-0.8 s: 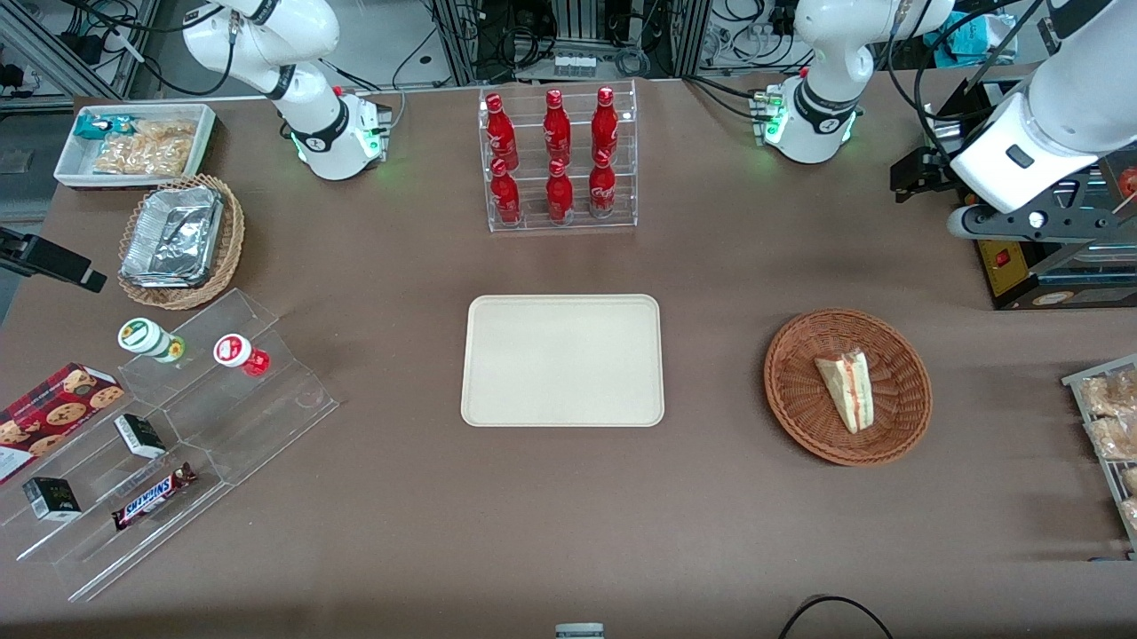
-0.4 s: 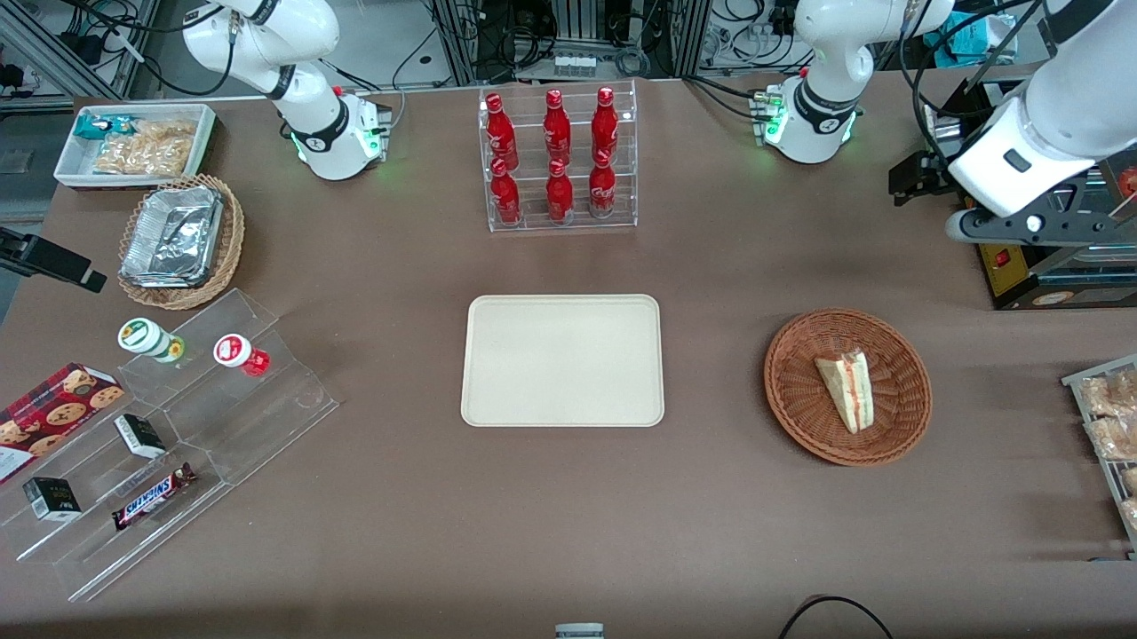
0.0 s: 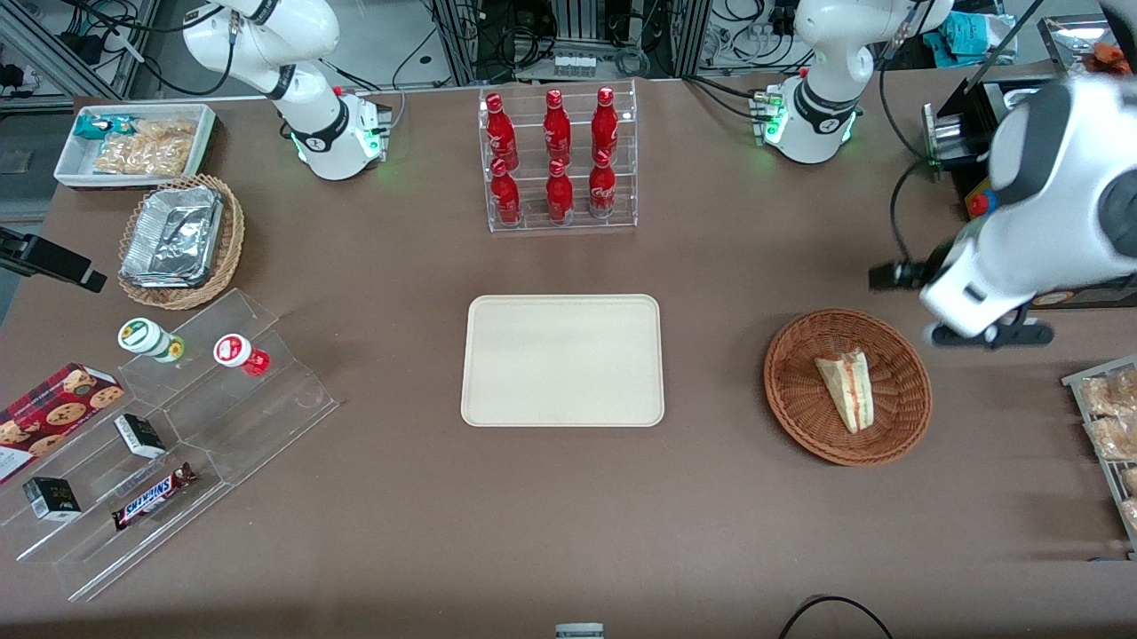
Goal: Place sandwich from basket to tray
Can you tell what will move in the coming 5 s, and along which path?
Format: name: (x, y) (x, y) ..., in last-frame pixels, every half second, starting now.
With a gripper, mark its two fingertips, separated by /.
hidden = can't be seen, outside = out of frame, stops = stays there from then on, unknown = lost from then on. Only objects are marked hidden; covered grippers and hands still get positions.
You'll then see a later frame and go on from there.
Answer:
triangular sandwich: (846, 389) (846, 389) (846, 390) (846, 392) (813, 377) (692, 354) (589, 357) (568, 366) stops
gripper: (876, 290)/(940, 288) (842, 364)/(889, 345) (829, 381)/(870, 361) (829, 382)/(853, 371) (847, 368)/(858, 364) (667, 315)/(676, 314) (580, 340)/(588, 339) (560, 363)/(596, 356) (647, 386)/(702, 362) (825, 355)/(894, 344) (912, 269)/(992, 268)

